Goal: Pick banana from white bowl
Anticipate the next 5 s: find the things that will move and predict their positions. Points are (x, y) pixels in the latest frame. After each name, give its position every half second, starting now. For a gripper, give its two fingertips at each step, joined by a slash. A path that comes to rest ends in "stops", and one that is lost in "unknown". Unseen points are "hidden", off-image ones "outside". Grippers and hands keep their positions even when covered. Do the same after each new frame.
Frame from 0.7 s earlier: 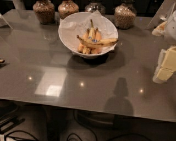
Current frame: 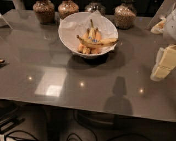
robot gripper: (155, 79)/(152, 31) (142, 72)/(143, 28) (129, 66)/(134, 25) (119, 60)/(124, 22) (117, 59)/(122, 20) (106, 51)/(108, 17) (99, 47)/(100, 22) (95, 46)/(97, 26) (95, 48)/(97, 29) (96, 50)/(97, 32) (96, 50)/(96, 35)

